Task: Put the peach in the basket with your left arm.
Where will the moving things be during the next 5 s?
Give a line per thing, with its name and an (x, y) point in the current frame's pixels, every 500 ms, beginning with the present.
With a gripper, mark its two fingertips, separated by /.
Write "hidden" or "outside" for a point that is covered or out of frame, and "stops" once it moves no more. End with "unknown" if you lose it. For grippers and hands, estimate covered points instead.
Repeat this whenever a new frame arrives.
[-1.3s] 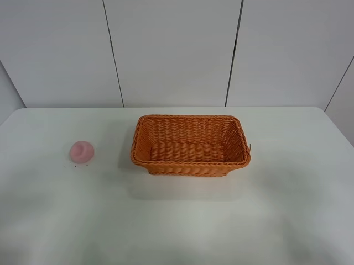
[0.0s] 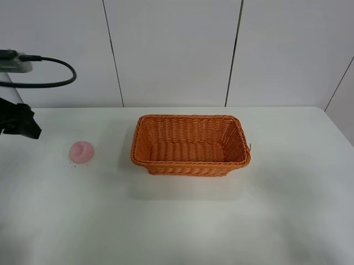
pink peach: (82, 152) (82, 152) (82, 152) (80, 148) (77, 144) (104, 143) (141, 143) (177, 143) (187, 149) (188, 153) (188, 153)
left gripper: (0, 136)/(38, 139) (53, 130)/(81, 130) (67, 148)/(92, 148) (68, 145)/(86, 147) (70, 143)/(80, 146) (98, 142)/(106, 146) (135, 141)/(142, 146) (171, 141)/(178, 145) (176, 146)/(193, 153) (166, 126)/(192, 133) (132, 97)/(160, 100)

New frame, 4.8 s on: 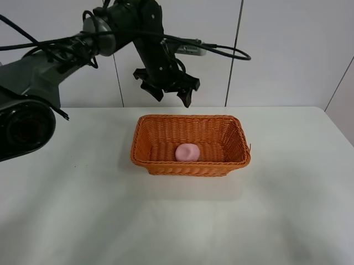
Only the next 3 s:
left gripper: (159, 101)/(188, 108) (104, 93)/(131, 93) (76, 94)/(102, 92) (38, 104)/(71, 103) (0, 121)/(40, 120) outside outside

